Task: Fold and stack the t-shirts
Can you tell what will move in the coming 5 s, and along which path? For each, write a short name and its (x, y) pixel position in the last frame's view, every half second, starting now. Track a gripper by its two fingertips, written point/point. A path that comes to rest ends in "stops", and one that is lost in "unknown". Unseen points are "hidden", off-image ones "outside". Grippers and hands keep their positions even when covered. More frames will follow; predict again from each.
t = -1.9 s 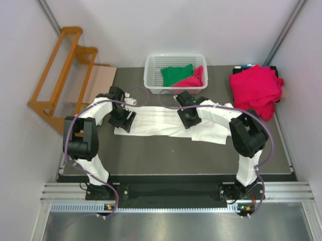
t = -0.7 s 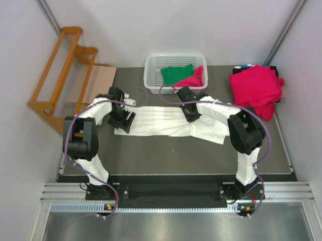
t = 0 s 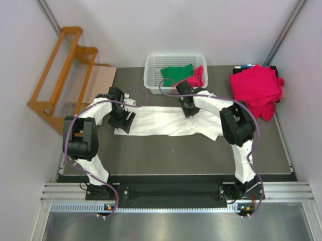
robot's left gripper: (118, 128)/(128, 133) (118, 128)/(128, 133) (118, 128)/(128, 133) (118, 128)/(128, 133) (118, 128)/(128, 133) (118, 128)/(128, 133) (118, 128)/(128, 133) (118, 129)/(128, 133) (117, 127)/(128, 132) (119, 113)/(129, 115) (130, 122)/(139, 124)
robot's right gripper: (189, 116)/(192, 115) (194, 109)/(206, 106) (213, 114)/(223, 115) (219, 117)/(227, 119) (226, 114)/(233, 116) (224, 115)/(227, 116) (226, 111)/(226, 111) (228, 112)/(229, 113) (223, 106)/(239, 111) (215, 113)/(231, 120) (205, 118)/(221, 124)

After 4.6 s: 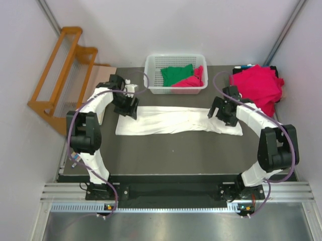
robot's left gripper: (126, 116)/(136, 119) (129, 121)/(138, 122) (128, 117)/(137, 119) (129, 116)/(138, 117) (126, 113)/(135, 114) (122, 113)/(132, 114) (136, 115)/(146, 118) (125, 121)/(134, 123) (120, 122)/(129, 123) stops
robot's right gripper: (210, 117)/(225, 124) (205, 118)/(221, 124) (205, 119)/(221, 125) (206, 119)/(221, 125) (206, 119)/(222, 125) (205, 120)/(221, 126) (205, 120)/(220, 126) (207, 121)/(223, 127) (212, 125)/(227, 132) (205, 120)/(220, 125) (202, 111)/(217, 117)

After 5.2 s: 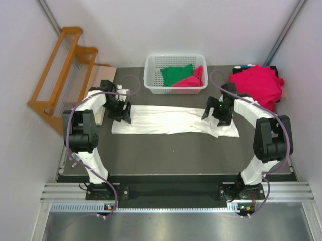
robot's left gripper: (122, 121)/(131, 123) (127, 122)/(136, 125) (125, 124)/(134, 126) (124, 123)/(133, 126) (123, 126)/(132, 131) (127, 131)/(135, 138) (132, 138)/(140, 145) (109, 115)/(118, 114) (111, 131)/(120, 129) (111, 133)/(121, 131) (113, 133)/(122, 131)
robot's right gripper: (202, 119)/(217, 125) (207, 122)/(222, 128) (209, 124)/(224, 130) (209, 124)/(224, 130) (210, 120)/(225, 126) (210, 110)/(224, 117) (209, 107)/(223, 113) (206, 104)/(222, 109) (177, 103)/(195, 105) (173, 107)/(191, 107) (176, 112)/(194, 113)

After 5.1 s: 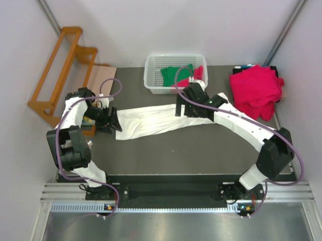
white t-shirt: (175, 117) (175, 117) (175, 117) (175, 117) (175, 117) (175, 117) (177, 117) (179, 121) (178, 124) stops
robot's left gripper: (112, 133)/(122, 130) (98, 117)/(111, 115) (108, 123)/(119, 120) (114, 128)/(125, 125) (115, 131)/(127, 128) (123, 130)/(127, 129) (124, 126)/(124, 126) (127, 146)/(127, 146) (128, 149)/(128, 149) (128, 150)/(128, 150) (131, 154)/(131, 154)
robot's right gripper: (178, 112)/(196, 113) (190, 110)/(208, 113) (193, 117)/(211, 120) (192, 120)/(210, 124) (192, 121)/(210, 125) (193, 121)/(210, 125) (193, 123)/(211, 126) (197, 121)/(215, 126) (202, 112)/(217, 117) (199, 106)/(214, 111) (202, 109)/(217, 115)

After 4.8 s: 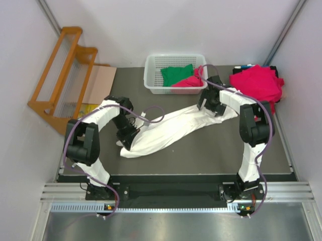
robot's left gripper: (129, 150)/(129, 150) (131, 156)/(132, 157) (127, 135)/(134, 144) (109, 133)/(119, 135) (104, 131)/(115, 130) (91, 126)/(103, 123) (94, 124)/(104, 123) (98, 124)/(108, 124) (96, 117)/(107, 115) (95, 116)/(106, 114) (96, 119)/(107, 116)
robot's right gripper: (201, 109)/(216, 115) (203, 109)/(218, 115) (204, 101)/(221, 105) (154, 130)/(171, 123) (145, 163)/(157, 149) (130, 163)/(141, 148) (142, 169)/(153, 154) (138, 169)/(149, 155) (126, 166)/(137, 152) (131, 164)/(140, 152) (139, 157)/(139, 157)

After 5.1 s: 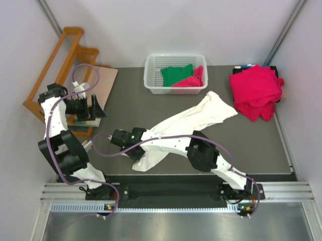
white t-shirt: (180, 129) (179, 135) (184, 133) (184, 133) (188, 129) stops
robot's left gripper: (96, 119)/(107, 116) (99, 119)/(110, 117) (100, 116)/(111, 115) (104, 118)/(115, 118) (114, 120)/(125, 122) (127, 123)/(138, 127) (134, 134)/(145, 137) (144, 139)/(154, 143) (147, 135)/(157, 139) (150, 142)/(154, 144) (151, 143)/(152, 143)
robot's right gripper: (139, 158)/(139, 158) (133, 162)/(133, 162) (160, 158)/(160, 158) (162, 143)/(162, 143) (177, 132)/(177, 132) (181, 119)/(196, 118) (164, 137)/(178, 131) (170, 158)/(183, 153) (166, 166)/(178, 161) (165, 166)/(177, 161) (166, 163)/(174, 160)

